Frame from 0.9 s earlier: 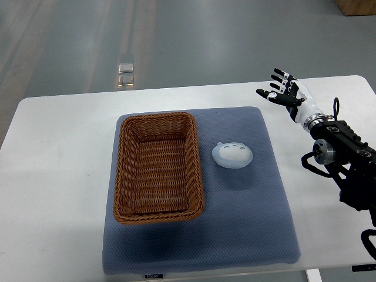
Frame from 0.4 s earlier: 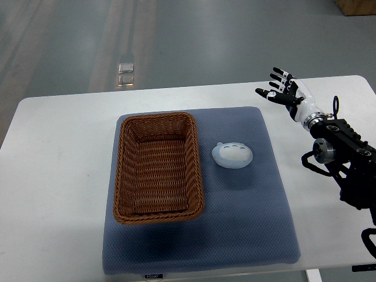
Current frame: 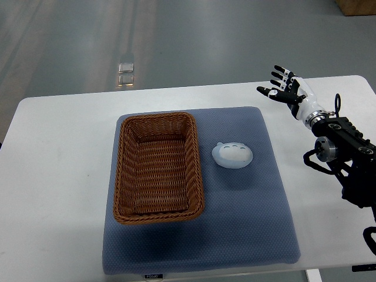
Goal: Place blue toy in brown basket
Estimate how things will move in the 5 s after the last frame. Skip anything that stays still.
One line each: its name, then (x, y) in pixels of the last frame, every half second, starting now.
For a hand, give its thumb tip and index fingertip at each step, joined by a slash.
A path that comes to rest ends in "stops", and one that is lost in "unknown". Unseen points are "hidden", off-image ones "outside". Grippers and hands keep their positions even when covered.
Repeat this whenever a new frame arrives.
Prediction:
light blue plush toy: (232, 155) (232, 155) (232, 155) (232, 155) (232, 155) (232, 152) (233, 144) (234, 136) (219, 125) (168, 140) (158, 146)
five-fingered robot hand: (257, 88)/(275, 66) (253, 82)/(270, 59) (244, 80)/(259, 52) (251, 108)/(246, 72) (256, 141)/(234, 102) (255, 162)/(229, 128) (249, 153)/(229, 124) (242, 143)/(229, 120) (224, 132)/(213, 110) (177, 147)/(159, 124) (183, 146)/(156, 116)

